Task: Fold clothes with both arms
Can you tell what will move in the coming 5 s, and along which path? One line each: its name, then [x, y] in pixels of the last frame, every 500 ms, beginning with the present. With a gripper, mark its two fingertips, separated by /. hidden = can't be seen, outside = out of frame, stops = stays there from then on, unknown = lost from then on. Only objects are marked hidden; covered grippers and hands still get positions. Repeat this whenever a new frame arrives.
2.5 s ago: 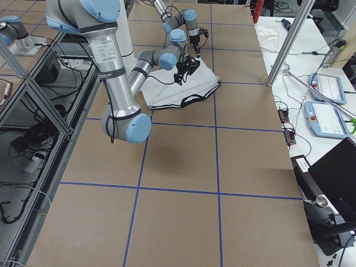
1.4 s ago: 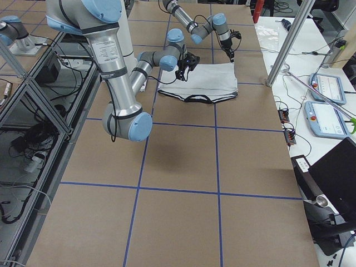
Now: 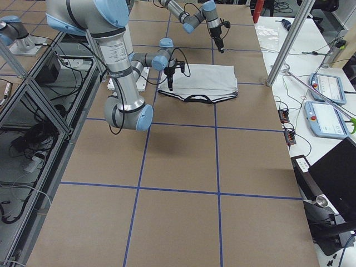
robot's right gripper: [171, 83]/[171, 91] [171, 84]/[173, 91] [171, 86]/[172, 94] [167, 95]/[170, 102] [174, 88]/[177, 95] [184, 84]/[187, 91] [191, 86]/[193, 93] [195, 94]/[198, 101] [197, 89]/[200, 96] [204, 87]/[206, 95] [213, 95]/[216, 102]

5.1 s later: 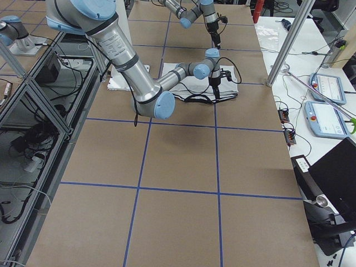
robot's right gripper: [214, 95]/[217, 102] [212, 88]/[213, 96] [194, 78]/[189, 88] [176, 75]/[169, 84] [170, 80]/[162, 89] [168, 83]/[160, 91] [167, 83]/[160, 92] [167, 84]/[159, 92] [167, 85]/[160, 93] [165, 89]/[163, 91] [164, 88]/[163, 88]

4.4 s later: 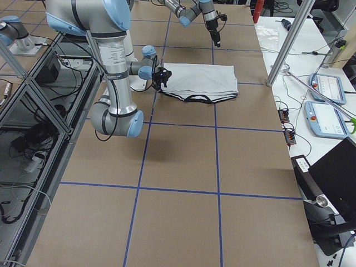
robot's left gripper: [216, 46]/[219, 48] [215, 45]/[218, 47] [210, 45]/[213, 46] [191, 50]/[194, 51] [175, 55]/[178, 56] [166, 59]/[169, 61] [164, 61]/[166, 63] [162, 62]/[165, 64] stops

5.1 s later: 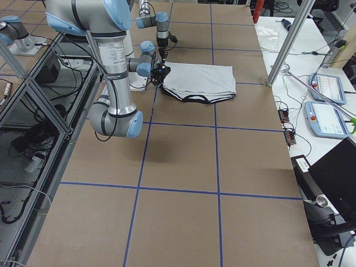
grey shirt with black trim: [198, 82] [197, 82] [197, 82] [198, 82] [202, 83] [205, 84] [207, 85] [209, 86] stops
robot's left gripper: [164, 64]/[164, 64] [160, 54]/[160, 54] [170, 49]/[170, 49] [191, 47]/[191, 47] [205, 54]/[205, 54] [212, 58]/[212, 58] [217, 62]/[217, 62] [225, 61]/[226, 62] [226, 56]/[229, 59] [224, 51]/[225, 53] [223, 48]/[224, 51]
robot's right gripper: [163, 85]/[162, 86] [155, 78]/[154, 79] [167, 73]/[166, 74] [186, 74]/[185, 75] [200, 78]/[199, 79] [210, 84]/[209, 85] [217, 88]/[216, 89] [236, 91]/[233, 97] [239, 107]/[239, 118] [235, 120]/[242, 132] [230, 133]/[240, 145]

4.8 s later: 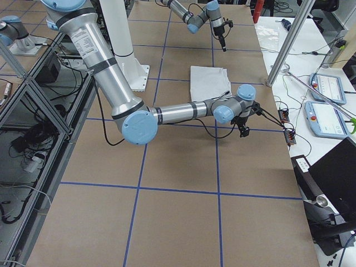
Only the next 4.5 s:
robot's left gripper: [224, 49]/[225, 51] [222, 46]/[222, 49] [222, 33]/[221, 37] [224, 15]/[221, 20] outside/[215, 5] outside outside stops
robot's right gripper: [231, 128]/[240, 139] [229, 141]/[239, 154] [228, 159]/[235, 176] [228, 160]/[233, 177] [219, 158]/[224, 176] [214, 161]/[218, 179] [209, 161]/[213, 179] [208, 162]/[212, 180] [208, 163]/[212, 181] [210, 161]/[214, 179]

